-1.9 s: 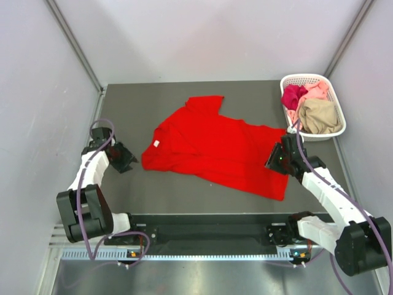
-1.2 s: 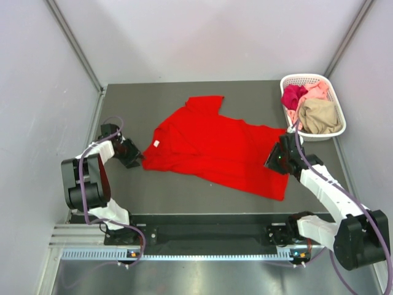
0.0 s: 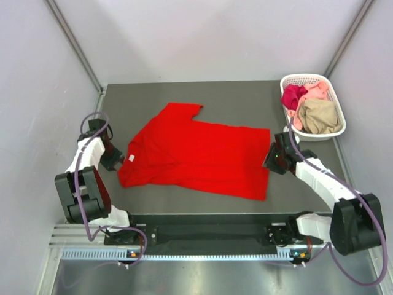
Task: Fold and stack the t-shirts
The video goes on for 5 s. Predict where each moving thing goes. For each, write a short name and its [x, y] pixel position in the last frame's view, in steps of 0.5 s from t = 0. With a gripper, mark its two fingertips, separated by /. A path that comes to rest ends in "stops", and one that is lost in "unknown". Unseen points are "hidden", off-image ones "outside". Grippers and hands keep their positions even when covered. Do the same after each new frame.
red t-shirt: [196, 155] [196, 155] [196, 155] [196, 148] stops
robot's left gripper: [116, 169]/[122, 164] [152, 131]/[157, 128] [148, 126]/[152, 124] [147, 119]/[151, 117] [143, 122]/[148, 120] [147, 150]/[152, 148] [151, 151]/[154, 150] [158, 141]/[158, 141] [166, 129]/[169, 127] [139, 140]/[144, 137] [143, 128]/[147, 127]
robot's right gripper: [265, 165]/[271, 168] [258, 143]/[265, 145] [261, 136]/[267, 137] [262, 127]/[267, 127] [261, 125]/[267, 126] [229, 136]/[236, 135] [233, 133]/[240, 132] [234, 134]/[241, 133] [232, 135]/[239, 134] [197, 134]/[202, 133] [180, 131]/[184, 131]

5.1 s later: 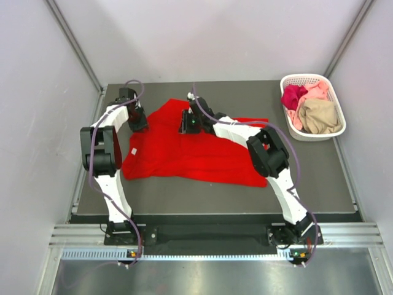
robot's left gripper: [144, 131]/[149, 129] [148, 131]/[150, 130] [149, 128]/[149, 128] [143, 126]/[146, 125] [145, 128]/[148, 128] [148, 129]/[148, 129] [151, 121]/[151, 121] [150, 115]/[150, 115] [150, 115]/[153, 114] [118, 133]/[126, 129] [122, 164]/[128, 159]
robot's right gripper: [179, 132]/[183, 132] [177, 134]/[181, 134] [178, 132]/[178, 132] [179, 133]/[179, 133] [179, 133]/[179, 133] [179, 133]/[179, 133] [179, 129]/[179, 129] [182, 128]/[182, 128] [184, 126]/[184, 126] [216, 132]/[224, 134] [259, 176]/[267, 180]

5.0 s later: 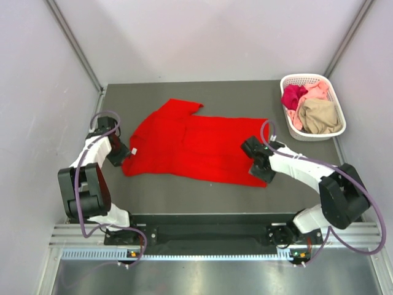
red t-shirt: [196, 145] [196, 145] [196, 145] [196, 145] [198, 145] [200, 146] [202, 147] [204, 147] stops
robot's left gripper: [122, 164]/[128, 159] [120, 169]/[126, 164] [125, 177]/[131, 171] [129, 172]/[131, 170] [126, 164]/[126, 164] [131, 162]/[135, 159] [139, 167]/[144, 165] [144, 162]/[144, 162] [146, 153]/[147, 153] [126, 146]/[131, 144] [124, 172]/[127, 169]
robot's right gripper: [258, 175]/[266, 180] [269, 183]/[273, 185] [271, 179]/[275, 181] [264, 178]/[269, 181] [266, 181]/[266, 181] [274, 182]/[274, 182] [278, 181]/[278, 181] [278, 181]/[278, 181] [279, 183]/[279, 183] [268, 167]/[273, 169] [207, 130]/[214, 130]

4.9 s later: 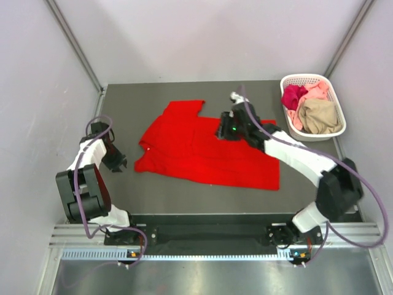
robot's left gripper: [122, 170]/[125, 167] [130, 173]/[134, 169] [126, 170]/[130, 165] [128, 169]/[133, 164] [131, 169]/[135, 165] [133, 165]/[133, 165] [132, 166]/[132, 166] [129, 166]/[129, 166] [119, 156]/[124, 152] [164, 116]/[169, 115] [167, 124]/[171, 123]
robot's right gripper: [216, 134]/[223, 134] [185, 133]/[191, 132] [185, 132]/[191, 131] [187, 134]/[194, 133] [191, 133]/[194, 132] [192, 131]/[192, 131] [196, 129]/[196, 129] [199, 129]/[199, 129] [197, 131]/[198, 131] [199, 133]/[203, 132] [196, 127]/[202, 127]

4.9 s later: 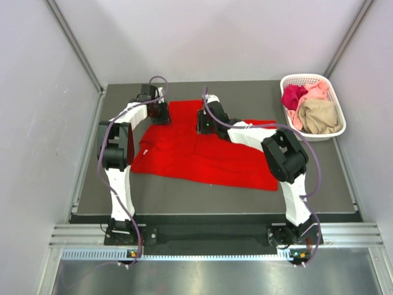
robot's left gripper: [167, 124]/[171, 123] [169, 121]/[170, 121] [171, 117]/[171, 117] [170, 115]/[170, 115] [163, 110]/[166, 109] [152, 133]/[155, 132] [143, 165]/[145, 164] [134, 170]/[136, 168] [130, 149]/[136, 145] [144, 105]/[150, 101] [151, 109]/[157, 105]
robot's right gripper: [197, 128]/[202, 127] [196, 130]/[200, 130] [198, 129]/[198, 129] [198, 126]/[198, 126] [199, 125]/[203, 125] [232, 140]/[233, 140] [260, 176]/[260, 176] [266, 178]/[266, 179] [267, 176]/[272, 177] [226, 116]/[239, 117] [199, 102]/[211, 105]

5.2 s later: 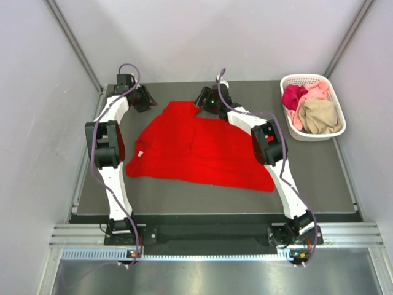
robot's left gripper: [151, 108]/[156, 104] [152, 112]/[157, 109] [136, 112]/[141, 107] [132, 128]/[138, 123] [147, 133]/[153, 129] [157, 124]/[163, 120] [164, 124]/[168, 123] [166, 128]/[171, 127] [169, 128]/[170, 127] [167, 126]/[167, 126] [159, 126]/[159, 126]
robot's right gripper: [195, 103]/[205, 107] [196, 98]/[199, 100] [186, 98]/[186, 98] [181, 146]/[183, 144] [204, 133]/[211, 131] [224, 124]/[231, 124] [225, 132]/[232, 132] [225, 129]/[232, 128] [226, 129]/[233, 128] [231, 129]/[238, 128] [256, 114]/[264, 119]

